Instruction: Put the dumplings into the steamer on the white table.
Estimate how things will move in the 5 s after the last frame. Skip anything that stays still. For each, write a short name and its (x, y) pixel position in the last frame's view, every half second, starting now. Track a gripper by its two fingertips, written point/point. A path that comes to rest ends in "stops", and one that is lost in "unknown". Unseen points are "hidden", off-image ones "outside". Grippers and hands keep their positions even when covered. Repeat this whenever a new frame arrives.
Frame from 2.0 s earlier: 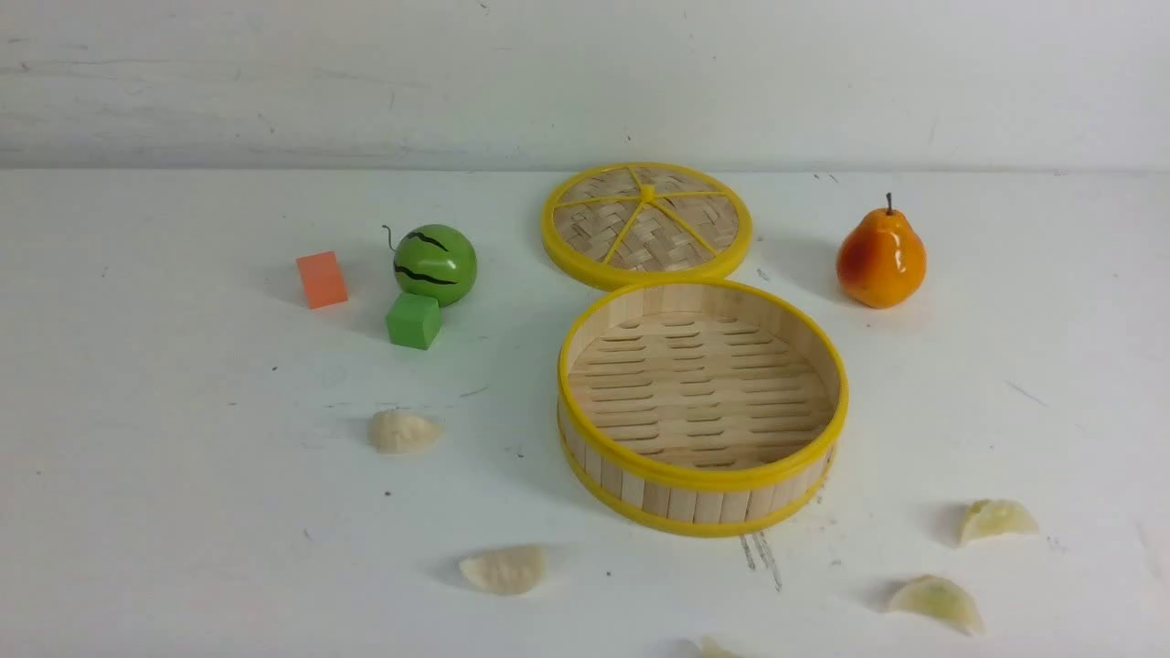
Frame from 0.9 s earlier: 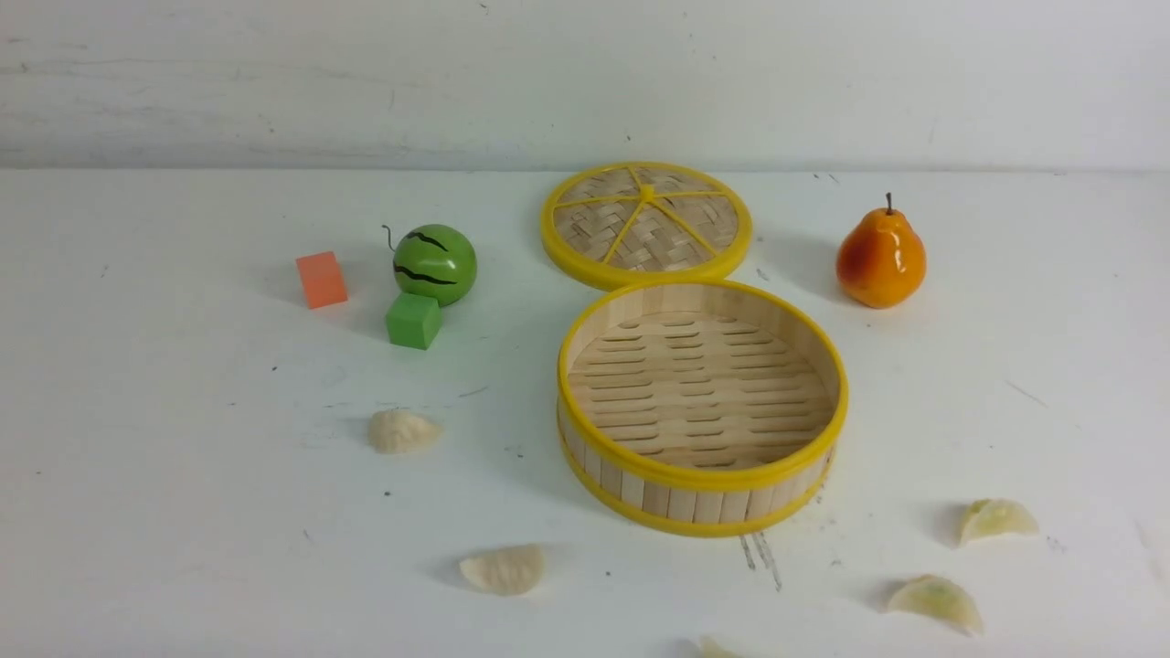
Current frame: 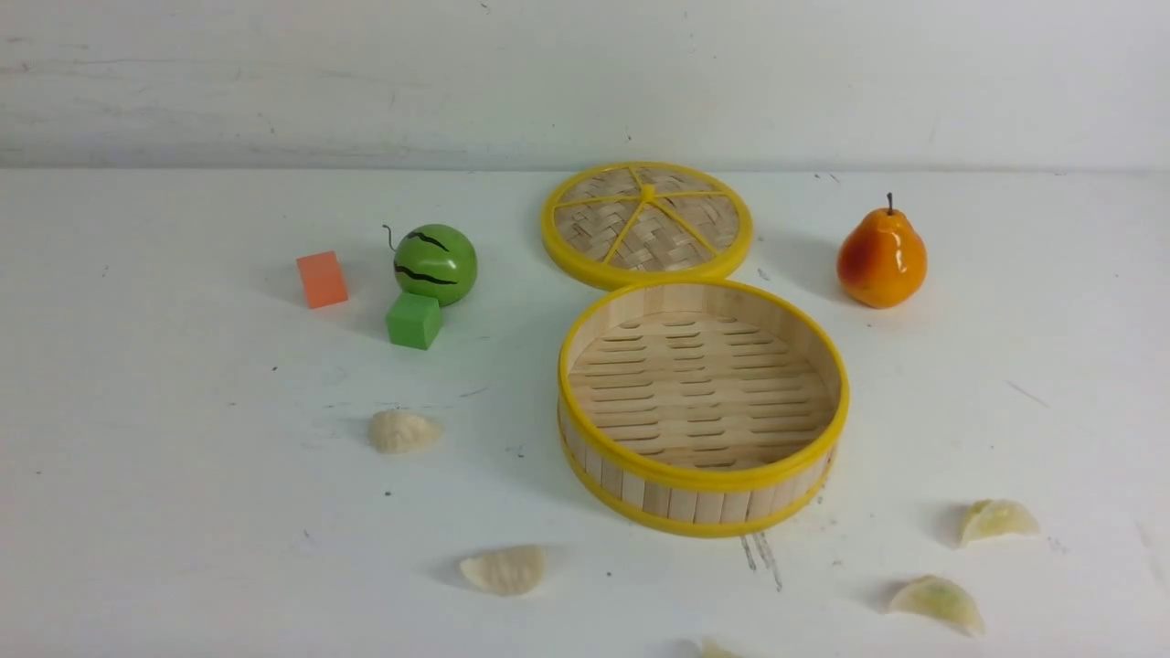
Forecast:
white dumpling: (402, 431) (402, 431) (402, 431) (402, 431) (402, 431) (402, 431) (402, 431) (402, 431) (399, 440) (396, 458) (413, 443)
robot's left gripper: outside outside/(54, 647) outside outside (144, 426)/(144, 426) (275, 474)/(275, 474) (333, 398)/(387, 403) (366, 414)/(434, 403) (374, 445)/(427, 435) (376, 460)/(405, 462) (388, 451)/(388, 451)
robot's right gripper: outside outside outside outside (1043, 359)/(1044, 359) (979, 395)/(980, 394) (977, 392)/(979, 391) (978, 392)/(980, 391) (979, 395)/(983, 393) stops

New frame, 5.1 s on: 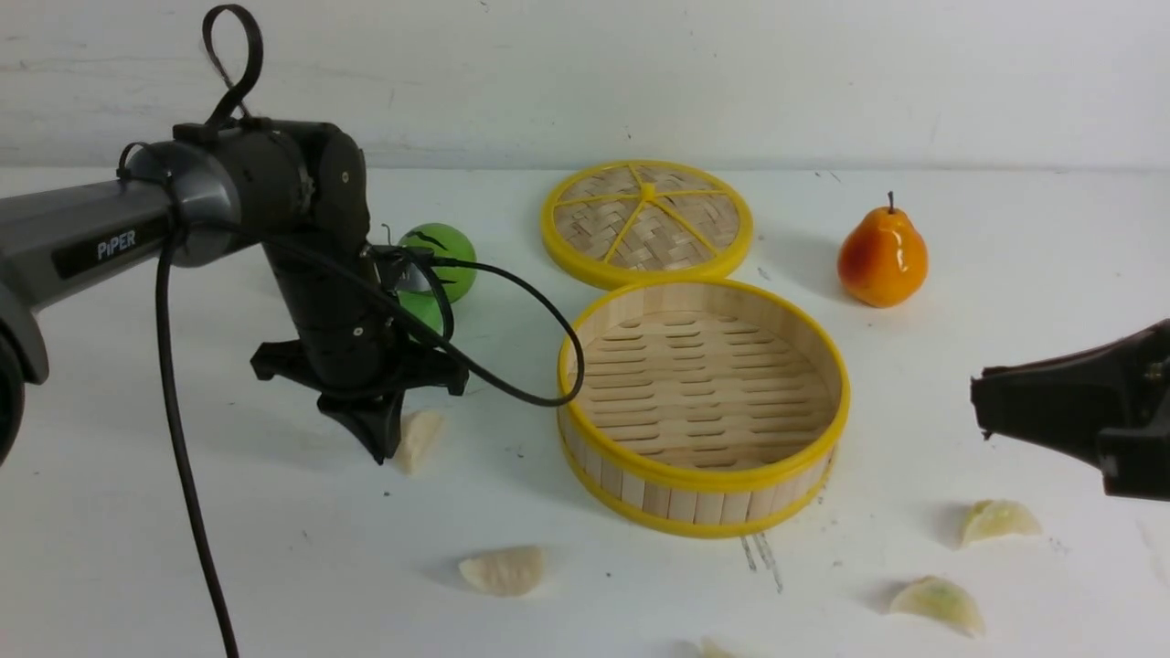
white dumpling: (417, 440) (412, 445) (495, 387) (687, 270) (738, 356) stops
white dumpling: (503, 570) (503, 570) (503, 570) (503, 570) (503, 570) (503, 570) (503, 570) (509, 568) (538, 555) (567, 542) (584, 536)
robot's left gripper: (389, 449)/(389, 449) (370, 421)/(450, 425) (409, 434)/(439, 433) (707, 250)/(742, 256) (737, 342)/(768, 345) (706, 272)/(785, 281) (582, 108)/(680, 127) (435, 481)/(491, 547) (502, 563)/(536, 627) (523, 557)/(523, 557) (552, 509)/(552, 509)
robot's right gripper: (975, 403)/(982, 399) (975, 403)/(982, 399) (976, 398)/(985, 393) (1031, 378)/(1041, 372) outside outside outside outside outside stops

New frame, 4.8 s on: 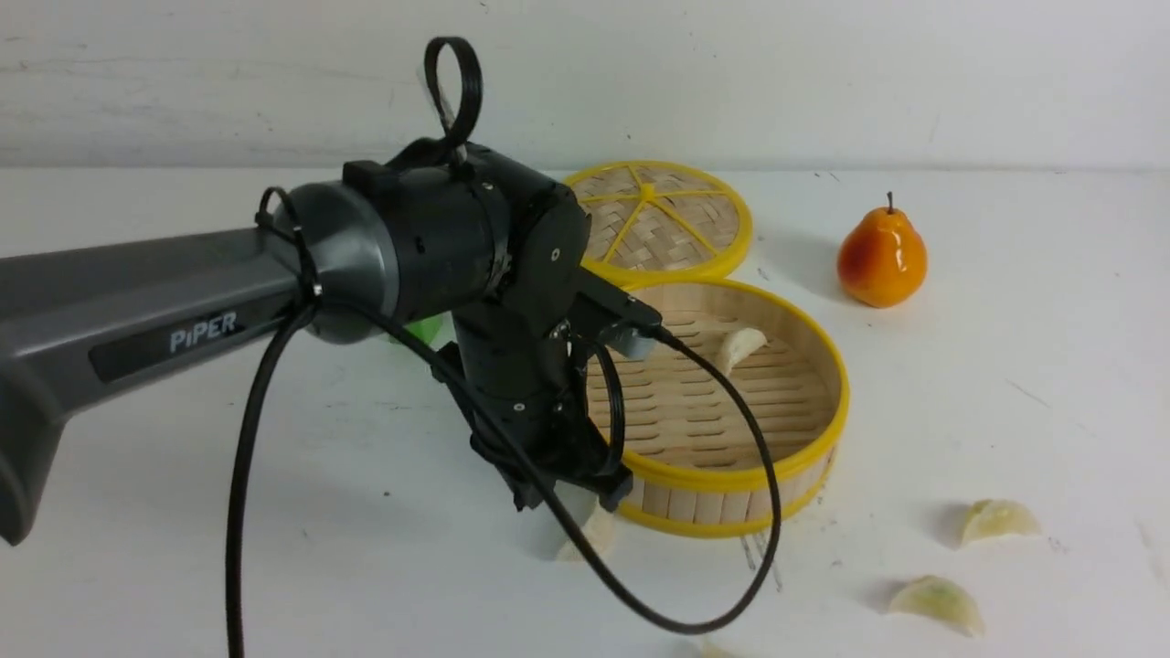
white dumpling: (585, 534) (581, 539) (572, 539) hidden hidden (661, 367) (662, 366) hidden hidden hidden (662, 366)
pale green dumpling: (715, 653) (715, 653) (715, 653) (715, 653) (715, 653) (715, 653) (715, 653) hidden hidden hidden (581, 377)
robot's left gripper: (537, 495)/(537, 495) (554, 510)/(595, 535) (577, 533)/(609, 549) (646, 324)/(675, 332) (670, 354)/(696, 358) (628, 271)/(703, 282) (701, 303)/(765, 355) (674, 627)/outside outside (756, 620)/(761, 655) (610, 305)/(640, 311)

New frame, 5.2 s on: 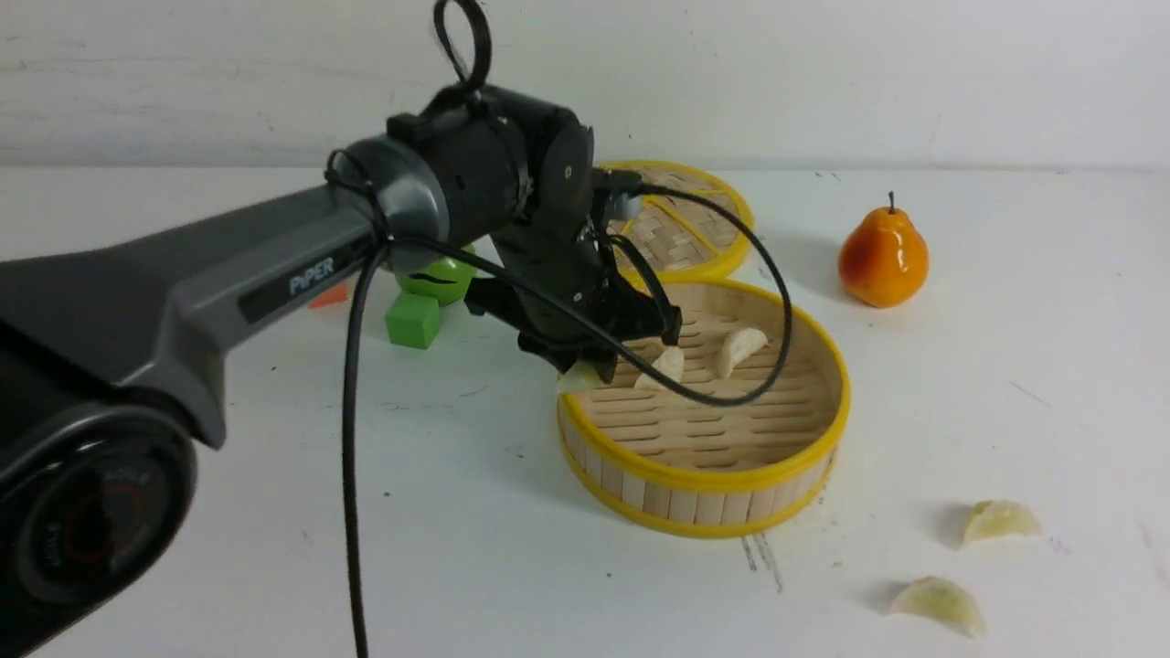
pale green dumpling: (581, 377) (612, 400) stops
pale green dumpling: (936, 601) (936, 601) (936, 601) (937, 606) (939, 610) (912, 578) (775, 400) (707, 435) (697, 431) stops
robot's left gripper: (586, 367)/(614, 372) (607, 377)/(648, 382) (582, 269)/(636, 277) (461, 210)/(462, 210) (234, 602)/(234, 602) (192, 655)/(192, 655) (200, 642)/(200, 642) (195, 656)/(195, 656) outside (194, 656)/outside outside
robot's right gripper: outside outside outside (1024, 467)/(1025, 466) (903, 585)/(932, 520) (924, 608)/(933, 582) (749, 389)/(772, 370) (682, 432)/(710, 416) (779, 353)/(841, 320) (1001, 505)/(1060, 473) (973, 543)/(989, 490)

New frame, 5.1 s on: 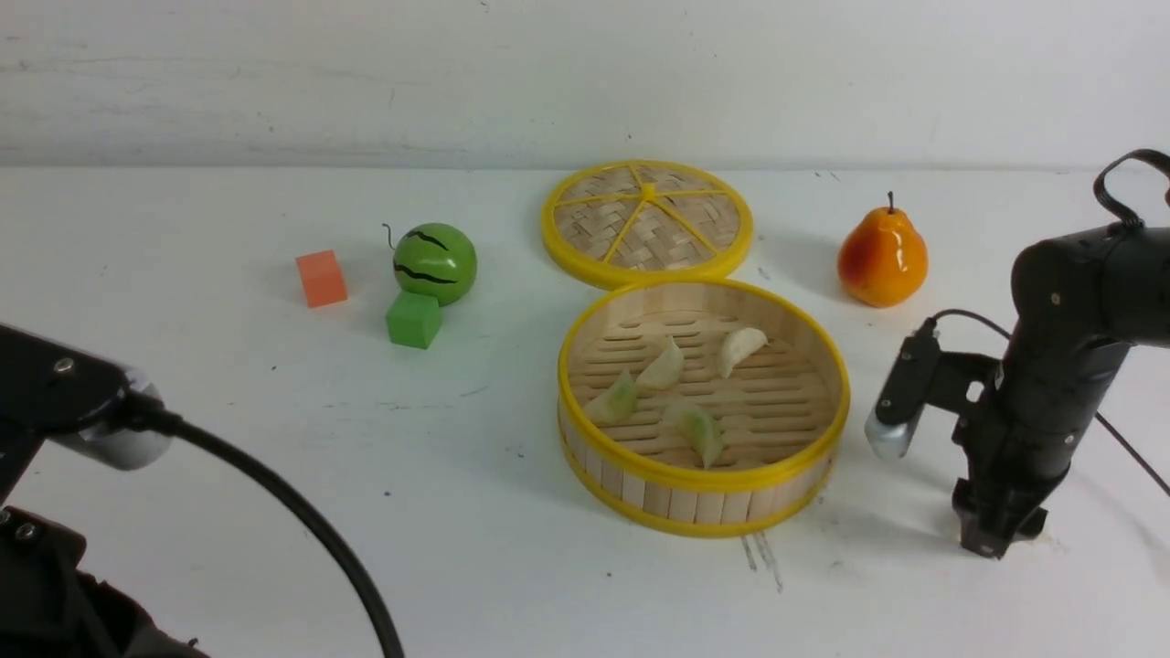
pale green dumpling: (993, 525) (944, 479) (766, 397) (762, 415) stops
robot's right gripper: (975, 549)/(988, 504) (932, 455)/(949, 435) (750, 411)/(772, 395) (737, 369)/(798, 337) (829, 236)/(861, 222) outside outside outside outside outside outside

